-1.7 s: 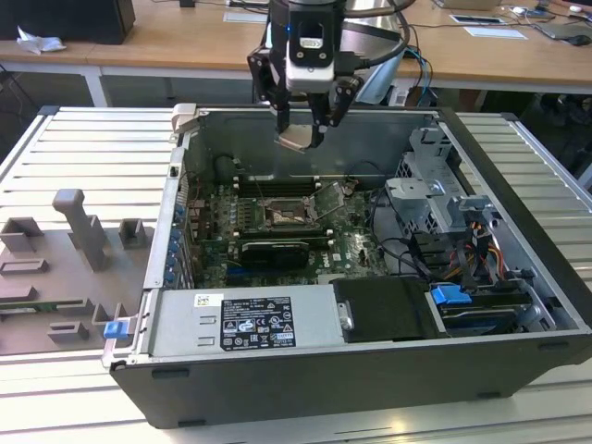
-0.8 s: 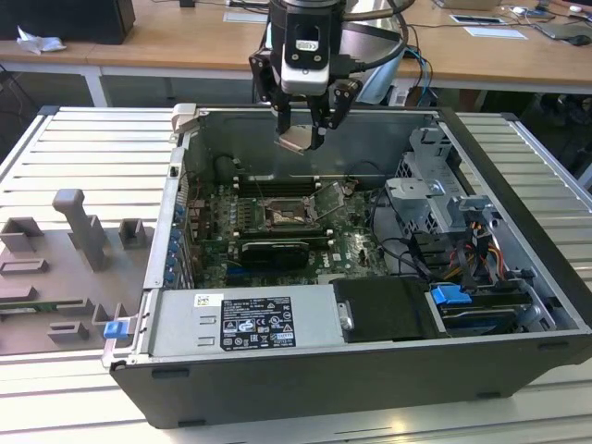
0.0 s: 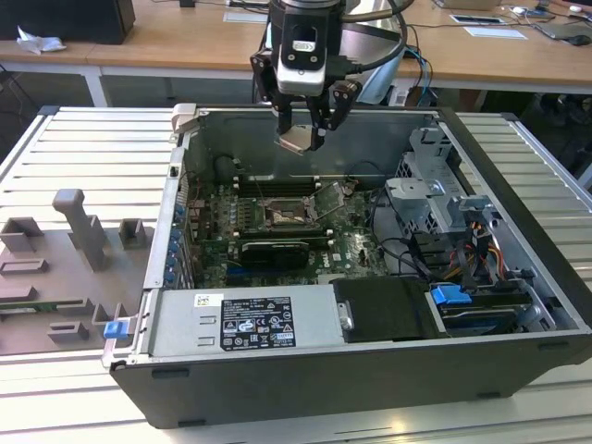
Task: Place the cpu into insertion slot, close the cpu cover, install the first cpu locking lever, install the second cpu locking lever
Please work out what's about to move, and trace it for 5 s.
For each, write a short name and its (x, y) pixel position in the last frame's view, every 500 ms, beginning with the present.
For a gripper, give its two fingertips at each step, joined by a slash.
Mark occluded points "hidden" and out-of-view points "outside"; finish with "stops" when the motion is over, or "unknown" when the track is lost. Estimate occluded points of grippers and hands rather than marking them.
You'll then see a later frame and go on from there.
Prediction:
silver square CPU: (298, 140) (298, 140) (298, 140) (299, 140) (299, 141) (299, 142) (300, 143) (300, 148) (300, 153) (300, 157) (300, 160)
gripper: (314, 149)/(287, 136) (314, 149)/(288, 136) (314, 149)/(288, 136) (314, 150)/(289, 136) (314, 151)/(290, 137) (314, 153)/(292, 138) (314, 155)/(293, 138) (314, 157)/(295, 139) (312, 165)/(297, 146) (311, 171)/(299, 152) (311, 173)/(299, 153)

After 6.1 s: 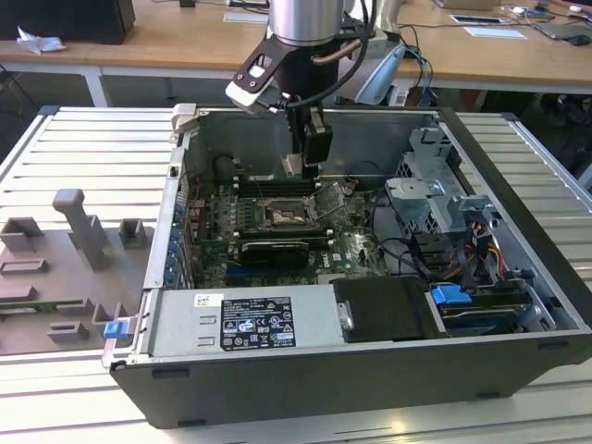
silver square CPU: (300, 164) (299, 169) (299, 174) (298, 176) (297, 178) (297, 180) (295, 184) (293, 187) (291, 190) (291, 193) (290, 195)
gripper: (309, 178)/(301, 158) (308, 183)/(301, 163) (306, 188)/(301, 168) (306, 190)/(301, 170) (305, 192)/(301, 172) (305, 193)/(300, 173) (304, 197)/(300, 177) (304, 202)/(299, 181) (297, 205)/(293, 185) (297, 207)/(292, 187) (295, 209)/(291, 189)

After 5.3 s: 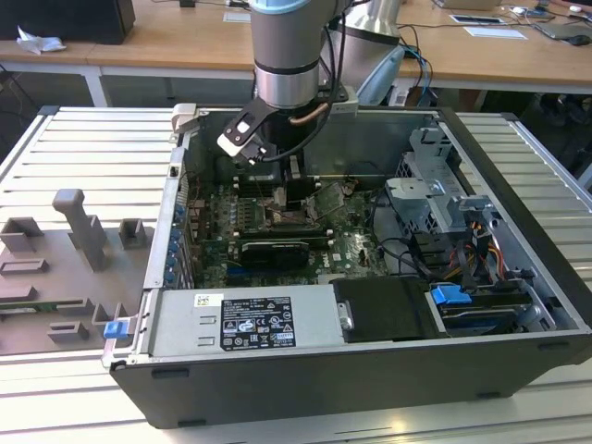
silver square CPU: (290, 197) (289, 202) (288, 205) (288, 208) stops
gripper: (293, 211)/(289, 192) (292, 215)/(289, 195) (291, 220)/(288, 200) (291, 221)/(288, 202) stops

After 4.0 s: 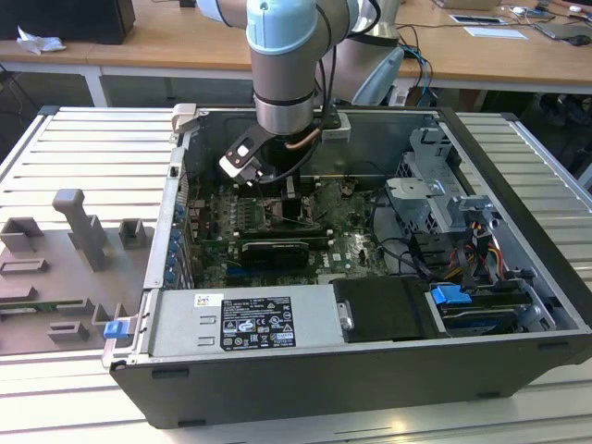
gripper: (291, 225)/(288, 206) (291, 225)/(288, 205) (291, 225)/(288, 203) (291, 223)/(288, 201) (291, 216)/(289, 205) (290, 211)/(289, 208) (290, 209)/(289, 209) (289, 208)/(289, 208) (290, 207)/(289, 207) (290, 205)/(290, 205) (290, 202)/(290, 202)

